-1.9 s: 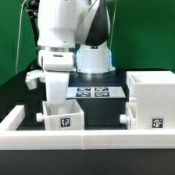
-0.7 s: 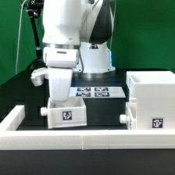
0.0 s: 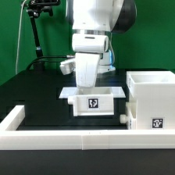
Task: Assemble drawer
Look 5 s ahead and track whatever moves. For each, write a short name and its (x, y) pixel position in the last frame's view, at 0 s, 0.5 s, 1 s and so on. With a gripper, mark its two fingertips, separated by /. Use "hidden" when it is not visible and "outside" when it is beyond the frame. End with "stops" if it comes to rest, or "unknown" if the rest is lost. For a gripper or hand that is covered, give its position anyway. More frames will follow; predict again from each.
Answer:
small white drawer with knob: (93, 101) (101, 100) (107, 100) (109, 101) (111, 100) (110, 102) (110, 101) (113, 101) (115, 101) stops
gripper: (86, 101)/(86, 101) (86, 101)/(87, 100) (99, 100)/(98, 99) (98, 100)/(98, 100) (101, 98)/(101, 98) (98, 100)/(98, 100) (100, 99)/(100, 99) (103, 98)/(103, 98) (104, 99)/(104, 98) stops

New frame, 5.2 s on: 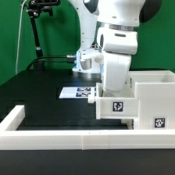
small white drawer with knob: (117, 101) (116, 101) (116, 101) (115, 101) stops
gripper: (105, 98)/(105, 97) (104, 98)/(104, 98) (103, 98)/(103, 98) (102, 98)/(102, 98) (102, 98)/(101, 97) (100, 98)/(99, 97) (100, 99)/(100, 98) (101, 99)/(100, 98) (105, 99)/(104, 98) (106, 100)/(106, 99) (105, 100)/(106, 99)

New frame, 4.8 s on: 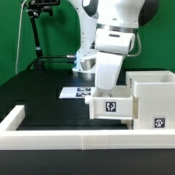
small white drawer with knob: (111, 102) (118, 100) (118, 100) (118, 101) (117, 101) (117, 101) (116, 101) (116, 101) (116, 101) (115, 101) (117, 100)
gripper: (105, 100)/(106, 99) (110, 98)/(111, 97) (110, 97)/(110, 97) (109, 97)/(109, 97) (108, 98)/(108, 97) (106, 98)/(106, 97) (105, 98)/(105, 97) (105, 98)/(105, 97) (104, 98)/(104, 98) (101, 99)/(101, 98) (104, 98)/(103, 98)

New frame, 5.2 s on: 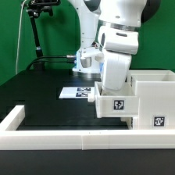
small white drawer with knob: (117, 100) (119, 100) (122, 100) (124, 100) (124, 100) (124, 100) (124, 100) (124, 100) (124, 100) (124, 100) (126, 100)
gripper: (104, 97)/(104, 96) (108, 99)/(108, 98) (107, 99)/(107, 98) (111, 98)/(111, 97) (111, 98)/(111, 97) (112, 88)/(109, 80) (98, 70)/(96, 64) (87, 71)/(86, 64) (74, 80)/(74, 71) (85, 91)/(84, 81) (100, 93)/(99, 82)

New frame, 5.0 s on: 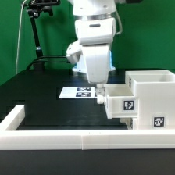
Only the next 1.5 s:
small white drawer with knob: (126, 100) (136, 100) (146, 100) (150, 100)
gripper: (100, 93)/(99, 82) (114, 91)/(114, 80) (125, 90)/(125, 79) (103, 85)/(105, 75)

